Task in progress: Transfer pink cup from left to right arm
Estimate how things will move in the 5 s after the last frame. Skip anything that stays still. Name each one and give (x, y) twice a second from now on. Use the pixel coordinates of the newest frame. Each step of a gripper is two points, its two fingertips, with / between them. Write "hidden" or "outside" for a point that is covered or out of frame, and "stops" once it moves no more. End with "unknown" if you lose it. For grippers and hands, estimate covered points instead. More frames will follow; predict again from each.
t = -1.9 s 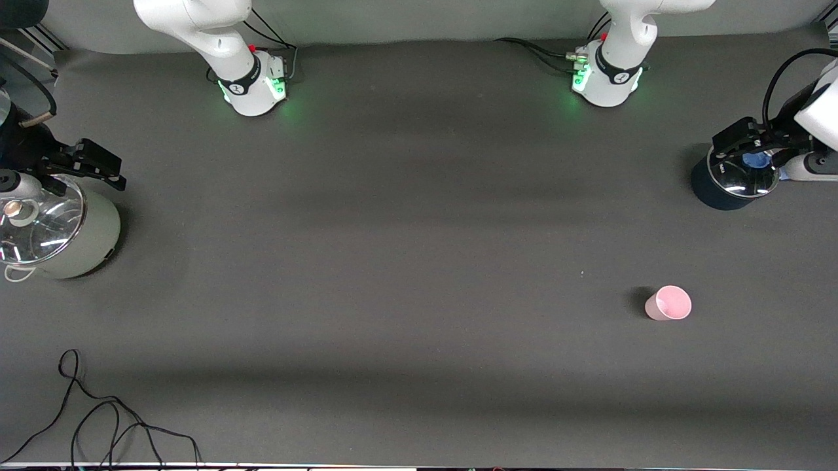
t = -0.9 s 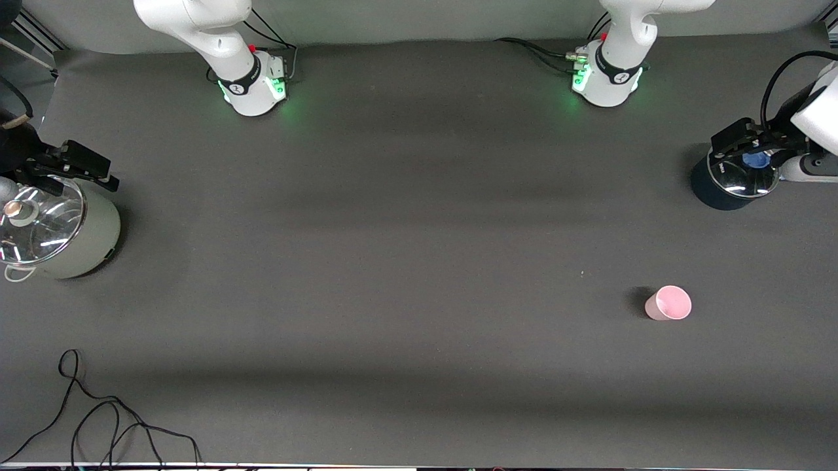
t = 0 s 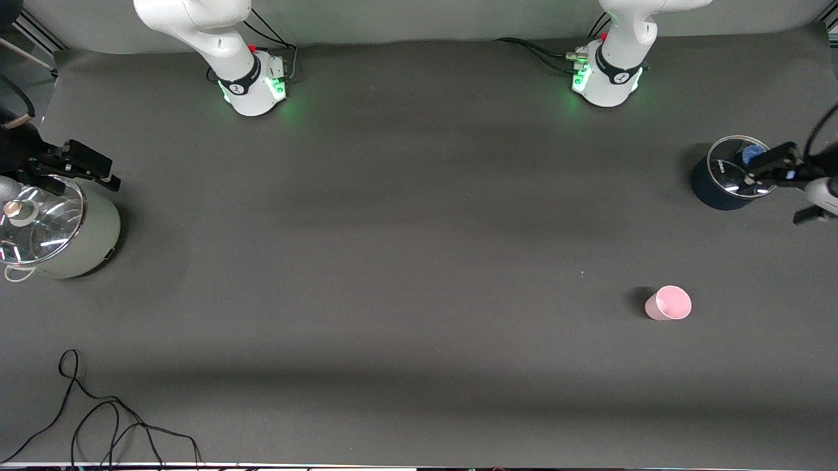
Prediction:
pink cup: (668, 304) (668, 304) (668, 304) (668, 304) (668, 304) (668, 304) (668, 304) (668, 304) (672, 305) (684, 311) (667, 304)
robot's left gripper: (738, 190)/(791, 217) (758, 217)/(794, 256) (741, 251)/(761, 294) (719, 266)/(733, 307) (689, 276)/(704, 312) (672, 280)/(688, 314) (664, 286)/(680, 320) (651, 293)/(668, 326) (650, 300)/(662, 323) (672, 308)/(685, 333) (655, 299)/(669, 328)

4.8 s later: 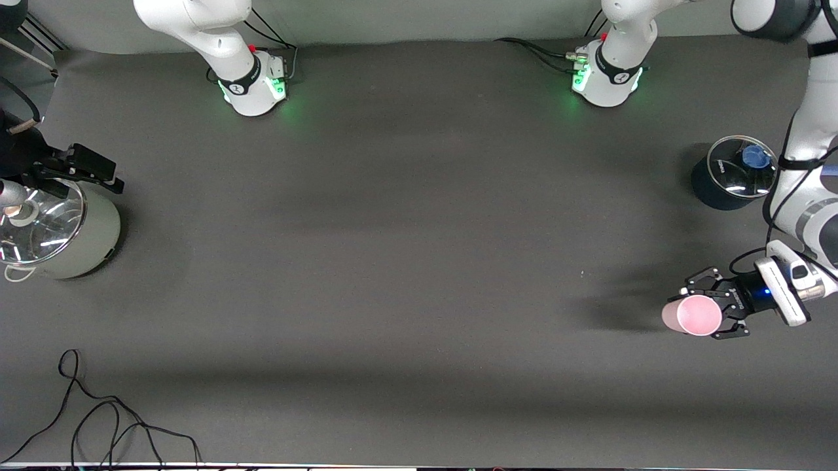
pink cup: (693, 315) (614, 281) (535, 246) (468, 217) (462, 213) stops
robot's left gripper: (668, 304)/(681, 332) (605, 284)/(621, 313) (501, 242)/(521, 270) (451, 212)/(469, 239) (448, 210)/(466, 237) stops
robot's right gripper: (70, 193)/(120, 189) (78, 190)/(127, 186) (82, 187)/(130, 185) (166, 159)/(205, 175) (278, 156)/(303, 187) (360, 150)/(385, 185) (408, 153)/(439, 183) (423, 171)/(455, 200) (426, 182)/(455, 210) (430, 193)/(453, 216) (442, 205)/(445, 208)

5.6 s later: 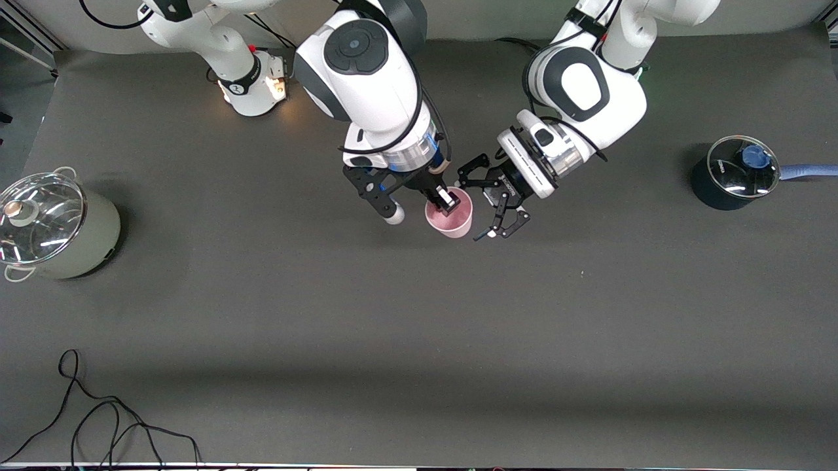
pink cup: (449, 212) (378, 215) (306, 218) (236, 221) (237, 234) (238, 247) (242, 259) stops
robot's left gripper: (446, 201)/(472, 239) (457, 208)/(485, 247) (525, 224)/(549, 266) (604, 197)/(617, 241) (676, 155)/(689, 197) (720, 138)/(752, 172) (741, 137)/(785, 157) (735, 156)/(791, 163) (727, 173)/(785, 180) (725, 175)/(784, 183) (718, 176)/(777, 185)
robot's right gripper: (440, 207)/(443, 210) (426, 209)/(429, 211) (315, 208)/(319, 209) (223, 223)/(227, 223) (221, 241)/(225, 242) (227, 251)/(230, 251) (231, 263)/(234, 263) (219, 265)/(234, 266) (189, 245)/(225, 244) (133, 200)/(176, 196) (96, 177)/(143, 172)

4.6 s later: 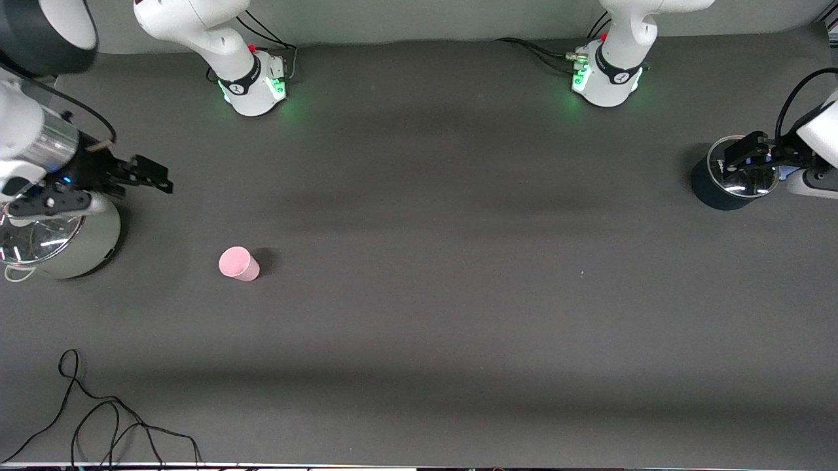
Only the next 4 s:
robot's right gripper: (127, 195)/(171, 190) (94, 177)/(142, 173) (92, 178)/(140, 174) (92, 176)/(139, 172) (93, 174)/(141, 170) (86, 174)/(135, 171) (67, 188)/(120, 186) (61, 196)/(114, 193) (55, 202)/(110, 199)

